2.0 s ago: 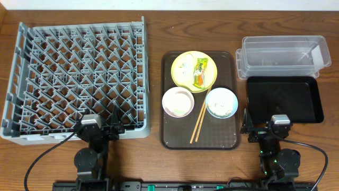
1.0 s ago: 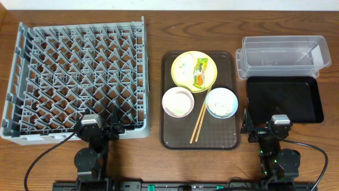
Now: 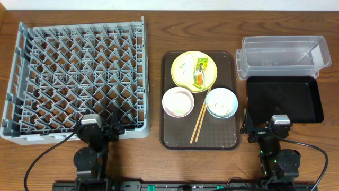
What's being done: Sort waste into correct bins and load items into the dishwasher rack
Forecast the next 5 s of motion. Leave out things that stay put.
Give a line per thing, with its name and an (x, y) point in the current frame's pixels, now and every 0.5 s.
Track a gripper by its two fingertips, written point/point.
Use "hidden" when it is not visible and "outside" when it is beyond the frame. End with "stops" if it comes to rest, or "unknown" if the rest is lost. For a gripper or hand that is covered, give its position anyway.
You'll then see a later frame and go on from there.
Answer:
crumpled white napkin: (186, 67) (186, 67) (186, 67) hidden (186, 67) (188, 63) (252, 39) (268, 66) hidden (268, 66) (268, 66)
left gripper: (86, 109)/(115, 108) (74, 110)/(114, 109) (104, 105)/(117, 116) (115, 103)/(118, 119) stops
right gripper: (246, 109)/(278, 108) (247, 95)/(283, 93) (226, 64)/(240, 74) (195, 59)/(199, 73) (184, 66)/(184, 73) (186, 65)/(188, 70) (248, 44)/(248, 49) (251, 39)/(245, 56) (234, 42)/(231, 60) (200, 58)/(200, 75) (198, 67)/(198, 76)

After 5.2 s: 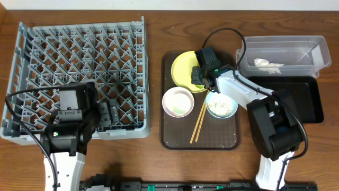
green-yellow snack wrapper: (200, 73) (234, 36) hidden hidden (270, 58) stops
light blue bowl: (221, 103) (221, 103) (221, 103) (221, 103) (221, 103) hidden hidden (239, 90) (248, 89) (257, 88) (266, 87)
rice food scraps: (221, 107) (221, 107) (221, 107) (221, 107) (221, 107) hidden hidden hidden hidden (266, 103) (269, 102)
right gripper: (198, 71)/(198, 76) (234, 41)/(233, 46) (272, 46)/(265, 59) (244, 59)/(241, 75) (207, 95)/(210, 111) (207, 106)/(211, 108) (208, 105)/(211, 107) (227, 93)/(230, 95) (244, 87)/(247, 90) (261, 82)/(263, 85) (272, 82)/(274, 84)

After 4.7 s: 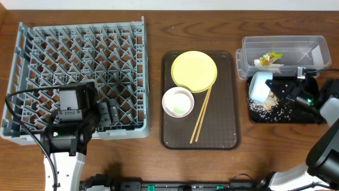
light blue bowl: (260, 87) (270, 87) (274, 87) (270, 86) (265, 85) (261, 84) (233, 69) (208, 63) (202, 70) stops
right gripper: (265, 81)/(267, 84) (276, 82)/(278, 84) (281, 82)/(283, 84) (277, 81)/(278, 83) (271, 79)/(272, 82) (265, 78)/(267, 81) (230, 72)/(233, 74) (199, 72)/(203, 73) (191, 79)/(197, 87) (188, 92)/(194, 99) (189, 100)/(193, 103)

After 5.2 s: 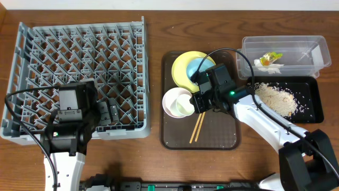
white cup: (184, 105) (183, 92) (191, 77) (188, 80) (187, 78) (186, 76) (186, 75) (185, 72) (185, 71) (173, 65) (140, 59)
left gripper: (115, 102)/(118, 118) (126, 94)/(127, 106) (159, 79)/(159, 84) (184, 80)/(186, 84) (189, 82)/(193, 86) (190, 81)/(194, 85) (190, 79)/(193, 83) (190, 77)/(193, 81) (190, 76)/(193, 80) (179, 70)/(182, 73) (147, 63)/(150, 68)
right gripper: (190, 100)/(193, 103) (191, 87)/(194, 90) (201, 70)/(201, 73) (198, 70)/(199, 72) (196, 67)/(198, 70) (197, 65)/(198, 69) (198, 64)/(199, 67) (199, 62)/(201, 66) (200, 60)/(201, 66) (196, 63)/(198, 70) (194, 71)/(196, 78)

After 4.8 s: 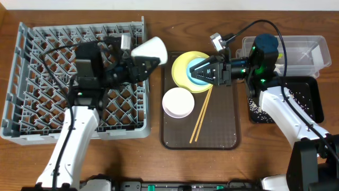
white cup: (150, 53) (119, 72) (89, 92) hidden (101, 105) stops
pale pink bowl: (178, 102) (178, 102) (178, 102) (178, 102) (178, 102) (178, 102) (178, 102) (177, 102) (165, 91) (134, 63) (108, 45)
left gripper: (157, 57)/(160, 61) (126, 74)/(129, 82) (95, 91)/(99, 104) (100, 93)/(102, 106) (109, 97)/(102, 111) (144, 93)/(139, 108) (178, 89)/(175, 105) (186, 100)/(183, 107) (177, 93)/(175, 96) (141, 60)/(142, 63) (110, 35)/(111, 38)
right gripper: (190, 68)/(191, 75) (202, 77)/(205, 85) (213, 86)/(219, 95) (222, 91)/(228, 101) (222, 91)/(227, 101) (229, 90)/(232, 102) (237, 89)/(237, 102) (241, 89)/(240, 102) stops

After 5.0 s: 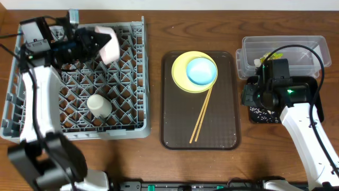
pale pink bowl: (108, 45) (113, 49) (101, 21) (105, 24) (112, 33) (120, 40) (115, 51) (111, 59) stops
left gripper: (110, 35)/(111, 38) (111, 39)/(113, 42) (99, 14)/(100, 17) (100, 14)/(101, 17) (108, 22)/(110, 25) (116, 29)/(117, 33) (103, 34)/(103, 45) (103, 40)/(102, 56) (150, 49)/(148, 66) (192, 59)/(189, 75) (209, 76)/(205, 82)
right gripper: (244, 90)/(242, 102) (244, 90)/(242, 102) (244, 90)/(242, 102) (244, 90)/(242, 102) (244, 90)/(242, 102) (244, 90)/(242, 102) (244, 90)/(242, 102) (244, 90)/(242, 103) (246, 91)/(244, 105) (247, 93)/(245, 107) (249, 95)/(247, 109)

